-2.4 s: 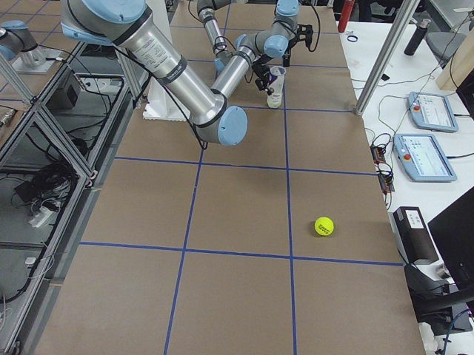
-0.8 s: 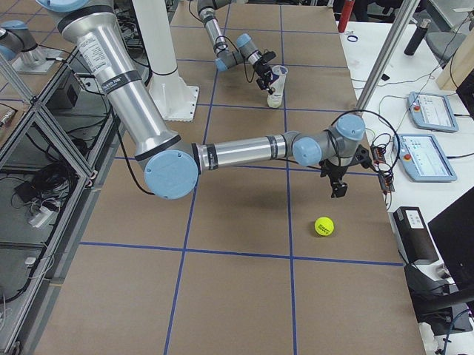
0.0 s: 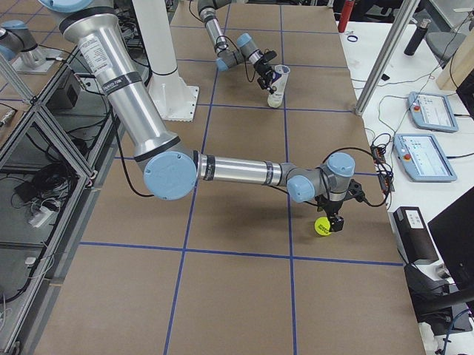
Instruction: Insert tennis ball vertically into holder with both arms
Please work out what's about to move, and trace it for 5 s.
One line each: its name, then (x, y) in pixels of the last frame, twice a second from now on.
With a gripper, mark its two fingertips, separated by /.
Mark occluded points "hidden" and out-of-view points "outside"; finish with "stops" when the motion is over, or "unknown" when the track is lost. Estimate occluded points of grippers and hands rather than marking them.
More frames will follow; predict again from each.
yellow tennis ball: (324, 226) (324, 226) (328, 215) (335, 197) (340, 173) (330, 99) (310, 75) (293, 59) (282, 59) (280, 62) (278, 63)
robot's right gripper: (320, 212)/(331, 230) (315, 216)/(326, 233) (317, 218)/(328, 235) (324, 217)/(332, 229) (340, 163)/(346, 175) (330, 96)/(331, 108) (311, 65)/(310, 78) (292, 52)/(291, 65) (282, 53)/(281, 66) (279, 56)/(278, 68) (279, 58)/(278, 69)

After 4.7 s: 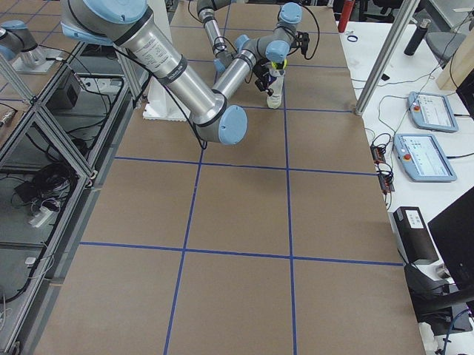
yellow tennis ball: (278, 63) (278, 64) (276, 81) (275, 90) stops
robot's left gripper: (282, 88)/(272, 94) (282, 89)/(272, 95) (282, 89)/(272, 95) (282, 88)/(272, 95) (282, 87)/(271, 94) (280, 87)/(268, 94) (278, 84)/(266, 90) (273, 71)/(262, 77) (285, 52)/(275, 58) (292, 42)/(286, 50) (292, 26)/(288, 34)
robot's right gripper: (279, 57)/(278, 69) (279, 58)/(278, 70) (279, 55)/(278, 71) (279, 54)/(278, 71) (280, 54)/(279, 70) (282, 48)/(280, 65) (282, 45)/(281, 62) (287, 44)/(284, 62) (298, 58)/(295, 79) (308, 109)/(310, 130) (307, 173)/(314, 195)

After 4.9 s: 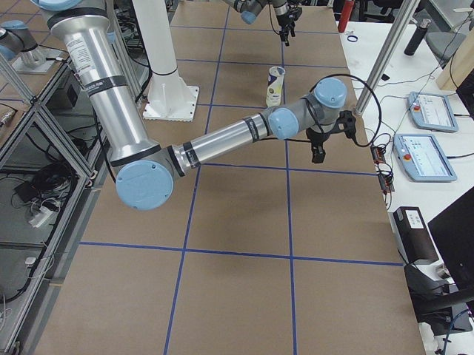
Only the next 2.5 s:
robot's left gripper: (293, 31)/(289, 39) (287, 13)/(285, 20) (279, 1)/(277, 8) outside/(272, 6) outside outside
robot's right gripper: (309, 157)/(315, 179) (299, 200)/(307, 224) (289, 223)/(296, 248) (275, 220)/(280, 245) (273, 213)/(276, 237) (269, 218)/(271, 243)

